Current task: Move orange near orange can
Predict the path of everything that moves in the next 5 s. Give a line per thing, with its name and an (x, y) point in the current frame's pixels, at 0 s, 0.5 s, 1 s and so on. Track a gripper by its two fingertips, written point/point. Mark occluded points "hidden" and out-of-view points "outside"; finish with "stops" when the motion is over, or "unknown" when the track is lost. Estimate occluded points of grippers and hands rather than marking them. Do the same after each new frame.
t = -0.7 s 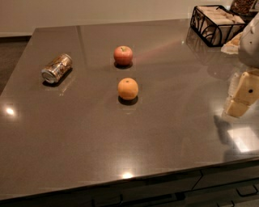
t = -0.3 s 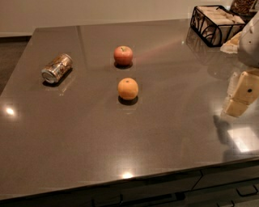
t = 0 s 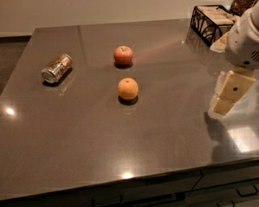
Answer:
orange fruit: (128, 89) (128, 89) (128, 89) (128, 89) (128, 89) (128, 89) (128, 89) (128, 87) (123, 84) (112, 80) (94, 78)
robot gripper with beige fingers: (212, 116)/(211, 49) (187, 112)/(190, 51) (164, 112)/(170, 58) (148, 113)/(156, 60) (135, 112)/(144, 62) (128, 112)/(137, 63) (125, 109)/(133, 67) (127, 100)/(131, 77) (123, 95)/(126, 77) (112, 91)/(115, 73) (93, 89)/(98, 72)

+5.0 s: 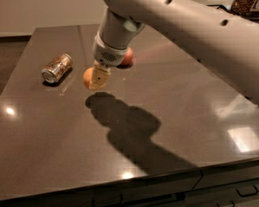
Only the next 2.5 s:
orange fruit: (94, 78) (78, 79) (71, 77) (70, 75) (71, 74) (72, 73)
robot gripper with beige fingers: (93, 89)/(98, 72) (77, 89)/(81, 72) (70, 87)/(75, 70) (69, 85)/(73, 68) (69, 84)/(74, 67) (70, 84)/(75, 66)

